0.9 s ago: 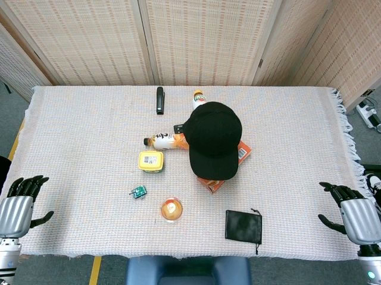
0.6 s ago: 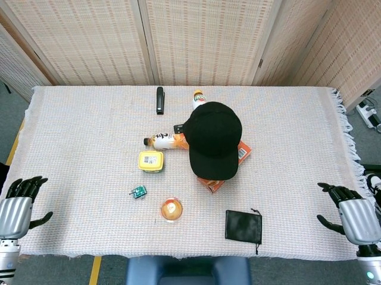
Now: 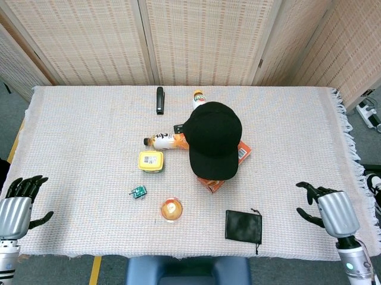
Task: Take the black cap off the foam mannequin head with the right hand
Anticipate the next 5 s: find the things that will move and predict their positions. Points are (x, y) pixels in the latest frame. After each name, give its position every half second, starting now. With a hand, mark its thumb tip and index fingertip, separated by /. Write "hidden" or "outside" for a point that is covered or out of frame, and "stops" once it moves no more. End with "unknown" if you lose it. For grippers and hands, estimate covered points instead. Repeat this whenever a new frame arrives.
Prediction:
black baseball cap: (213, 140) (213, 140) (213, 140) (213, 140) (213, 140) (215, 135) (220, 112) (239, 103) (268, 120) (267, 138) (267, 143)
left robot hand: (52, 212)/(48, 178) (50, 213)/(45, 179) (48, 214)/(44, 182) (48, 215)/(45, 183) (47, 216)/(43, 184) (48, 214)/(43, 182) (50, 215)/(46, 183) (54, 215)/(52, 183) (58, 216)/(57, 184) stops
right robot hand: (298, 209)/(296, 185) (251, 194)/(249, 176) (230, 183)/(230, 167) (228, 179)/(226, 160) (230, 176)/(226, 160) (236, 169)/(233, 154) (246, 137)/(245, 131) (263, 123)/(264, 114) (284, 139)/(284, 128) (280, 162)/(279, 148) (276, 172)/(277, 151)

